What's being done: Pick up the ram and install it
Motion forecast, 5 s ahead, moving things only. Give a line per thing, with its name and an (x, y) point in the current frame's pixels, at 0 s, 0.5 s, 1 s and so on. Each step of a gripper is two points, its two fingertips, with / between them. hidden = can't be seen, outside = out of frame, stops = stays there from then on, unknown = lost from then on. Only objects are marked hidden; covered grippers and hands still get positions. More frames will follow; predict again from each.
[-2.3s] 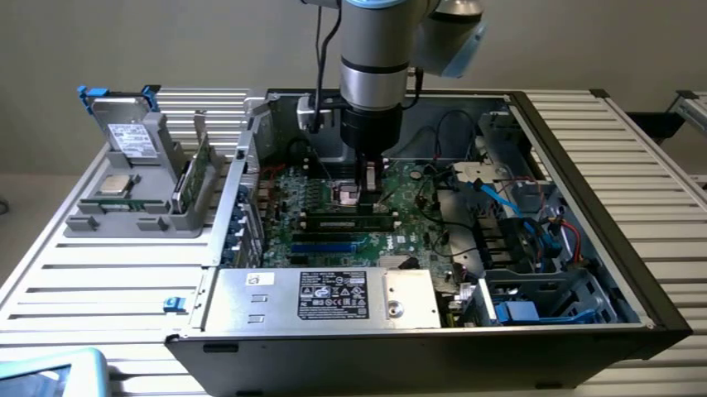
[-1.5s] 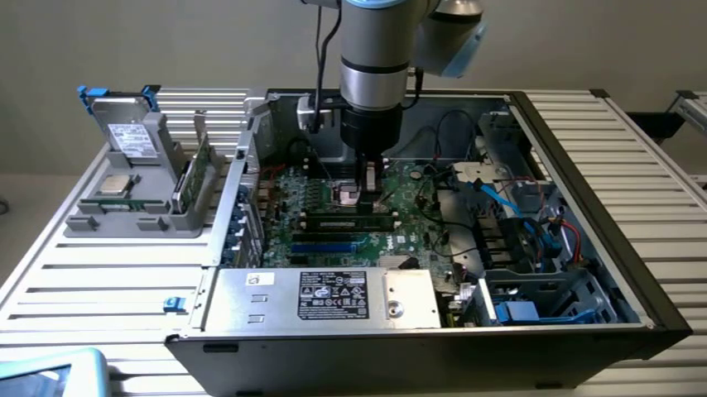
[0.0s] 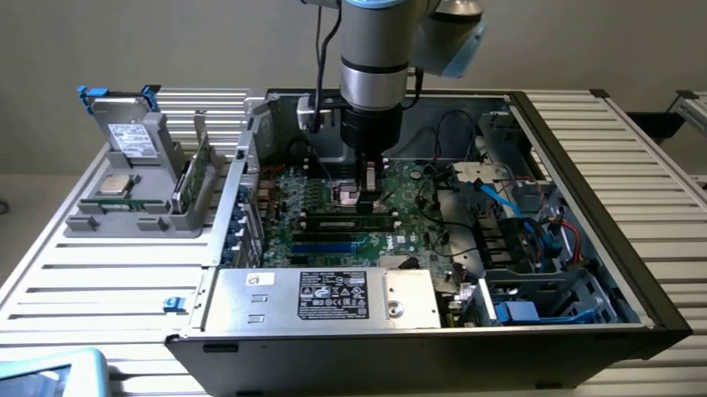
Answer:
black robot gripper: (367, 210)/(367, 205) (371, 210)/(371, 205) (375, 210)/(375, 206) (379, 210)/(379, 206) (383, 211)/(383, 206) (384, 212)/(384, 207) stops

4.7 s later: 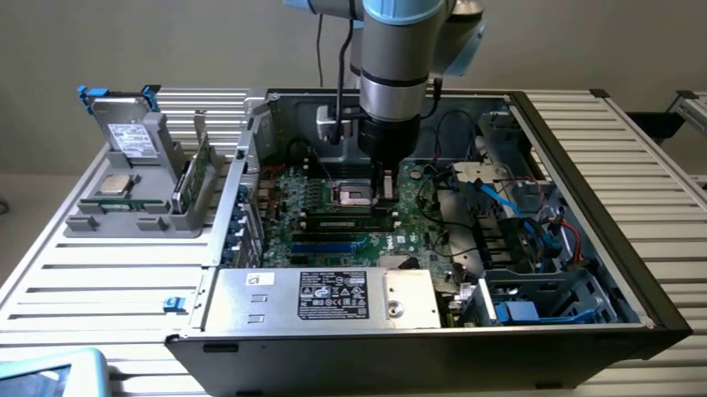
black robot gripper: (384, 216)/(384, 212) (383, 217)/(383, 212) (382, 217)/(382, 212) (381, 215)/(381, 211) (381, 214)/(381, 209) (380, 212)/(380, 208) (374, 211)/(374, 207) (365, 210)/(365, 206) (357, 210)/(357, 205) (354, 210)/(354, 205) (351, 210)/(351, 205)

